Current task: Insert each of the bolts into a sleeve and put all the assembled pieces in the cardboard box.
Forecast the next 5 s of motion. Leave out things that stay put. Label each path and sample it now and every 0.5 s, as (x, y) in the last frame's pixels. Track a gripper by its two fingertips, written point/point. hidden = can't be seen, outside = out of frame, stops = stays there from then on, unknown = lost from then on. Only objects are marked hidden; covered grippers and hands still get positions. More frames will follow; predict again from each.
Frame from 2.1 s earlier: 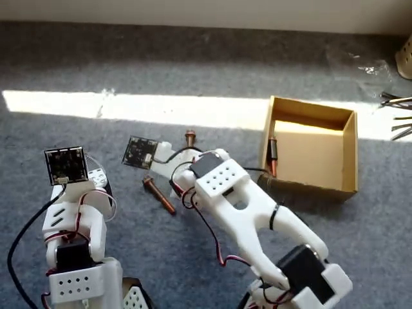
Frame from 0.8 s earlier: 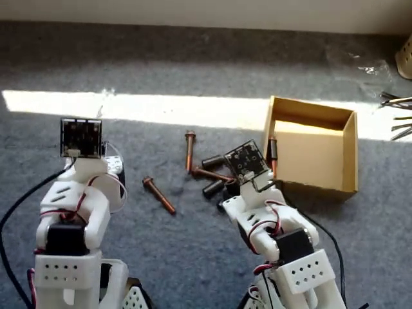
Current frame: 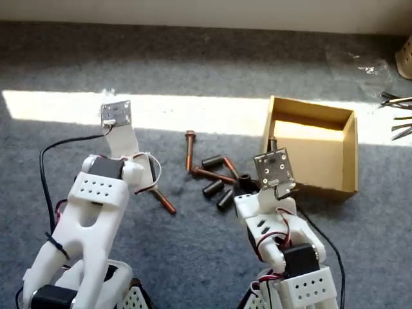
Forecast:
copper bolt: (158, 194) (158, 194) (158, 194) (158, 194) (158, 194) (154, 196) (147, 198) hidden (134, 140) (125, 134) (126, 127)
black sleeve: (245, 182) (245, 181) (245, 181) (245, 181) (245, 181) (245, 181) (245, 181) (228, 182) (210, 173) (202, 168) (200, 162)
left gripper: (131, 169)/(149, 165) (131, 175)/(148, 168) (143, 187)/(159, 180) (142, 189)/(158, 181) (144, 189)/(156, 183) (146, 187)/(154, 185) (145, 185)/(153, 187) (136, 163)/(144, 165) (129, 135)/(138, 136) (120, 129)/(132, 130) (120, 123)/(133, 124)
right gripper: (238, 183)/(252, 180) (238, 183)/(252, 180) (238, 183)/(252, 180) (238, 183)/(252, 180) (238, 183)/(252, 180) (238, 183)/(252, 180) (238, 183)/(252, 180) (221, 185)/(234, 180) (202, 177)/(216, 170) (194, 172)/(208, 164) (192, 166)/(208, 158)

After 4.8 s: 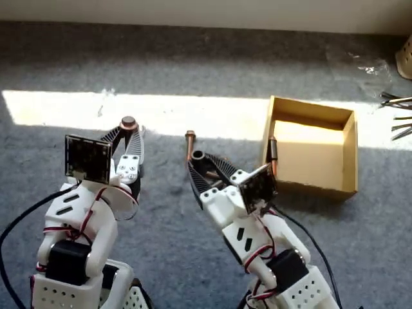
copper bolt: (128, 131) (122, 122) (140, 127) (157, 132) (163, 133) (165, 134) (167, 136) (170, 139) (172, 142) (175, 147) (178, 151)
black sleeve: (199, 159) (202, 165) (195, 170) (187, 174) stops
left gripper: (122, 126)/(135, 127) (116, 119)/(130, 120) (134, 124)/(148, 125) (152, 130)/(166, 131) (157, 131)/(171, 132) (159, 132)/(173, 133) (161, 134)/(175, 135) (163, 137)/(177, 139) (165, 140)/(180, 143) (168, 145)/(183, 147) (171, 149)/(187, 151)
right gripper: (191, 164)/(206, 155) (194, 169)/(210, 162) (186, 172)/(202, 165) (179, 176)/(194, 168) stops

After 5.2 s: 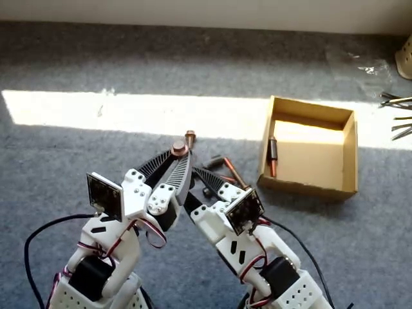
copper bolt: (180, 153) (179, 161) (182, 169) (210, 161) (238, 153) (280, 156) (284, 149) hidden hidden hidden (295, 153)
black sleeve: (187, 177) (187, 178) (187, 178) (212, 167) (238, 156) (280, 156) (284, 149) hidden hidden hidden (295, 147)
left gripper: (173, 151)/(188, 153) (172, 150)/(194, 154) (166, 145)/(202, 155) (151, 142)/(171, 148) (136, 140)/(140, 140) (138, 138)/(143, 139) (140, 140)/(144, 141) stops
right gripper: (181, 178)/(194, 169) (181, 180)/(196, 171) (181, 180)/(196, 171) (205, 167)/(220, 160) (229, 154)/(245, 149) (270, 153)/(287, 151) (275, 148)/(291, 147) (283, 149)/(297, 148) (291, 149)/(304, 149) (294, 149)/(308, 148) (293, 145)/(315, 144)

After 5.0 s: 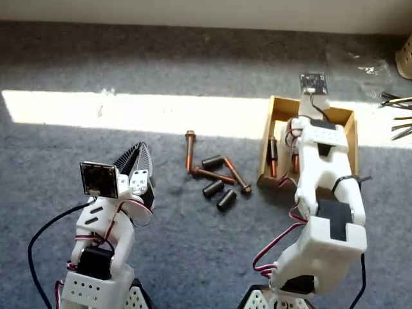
copper bolt: (295, 153) (291, 153) (287, 153) (283, 153) stops
black sleeve: (295, 147) (291, 146) (287, 146) (283, 145) stops
left gripper: (140, 142)/(145, 143) (130, 140)/(135, 141) (120, 138)/(124, 139) (109, 136)/(114, 136) (102, 137)/(106, 137) (94, 137)/(98, 137) (86, 138)/(90, 138) (85, 136)/(89, 136) (85, 135)/(88, 135) stops
right gripper: (293, 145)/(315, 144) (272, 150)/(292, 146) (250, 155)/(269, 148) (229, 160)/(247, 150) (220, 164)/(237, 151) (211, 168)/(227, 153) (202, 171)/(218, 154) (204, 171)/(215, 154) (207, 170)/(213, 154) (210, 169)/(210, 154) (211, 168)/(210, 156)

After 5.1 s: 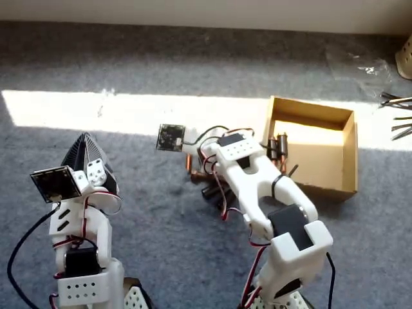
black sleeve: hidden hidden (213, 133) (231, 149) (251, 165) (247, 174) (257, 174) (261, 171) stops
left gripper: (84, 133)/(88, 133) (85, 133)/(89, 133) (93, 133)/(97, 133) (106, 135)/(111, 135) (101, 122)/(106, 122) (154, 126)/(162, 128) (182, 127)/(196, 131) (184, 134)/(202, 137) (184, 137)/(204, 139) (180, 136)/(198, 137) (181, 138)/(196, 139)
right gripper: (211, 167)/(210, 156) (204, 145)/(211, 136) (208, 139)/(220, 131) (223, 155)/(238, 148) (243, 171)/(259, 165) (240, 177)/(255, 173) (249, 176)/(264, 174) (254, 174)/(268, 172) stops

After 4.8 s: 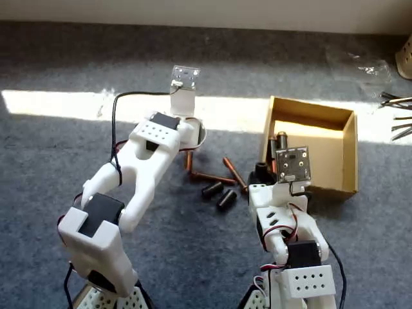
black sleeve: (261, 171) (261, 171) (261, 171) (261, 171) (253, 170) (243, 170) (223, 168) (204, 164) (198, 159) (194, 162) (188, 165)
copper bolt: (190, 151) (190, 151) (190, 150) (188, 148) (185, 145) (181, 141) (164, 126) (145, 113) (137, 117) (129, 127) (134, 126)
left gripper: (178, 135)/(196, 136) (185, 141)/(196, 141) (186, 140)/(194, 140) (186, 136)/(194, 138) (184, 132)/(193, 134) (182, 126)/(191, 130) (163, 114)/(173, 117) (141, 105)/(153, 108) (131, 109)/(145, 111) (123, 120)/(137, 121) (127, 123)/(142, 124)
right gripper: (254, 173)/(268, 171) (254, 173)/(268, 171) (254, 173)/(268, 171) (254, 173)/(268, 171) (245, 173)/(260, 171) (235, 173)/(250, 170) (215, 172)/(230, 167) (196, 169)/(211, 161) (189, 162)/(206, 154) (186, 166)/(201, 157) (181, 169)/(196, 160)

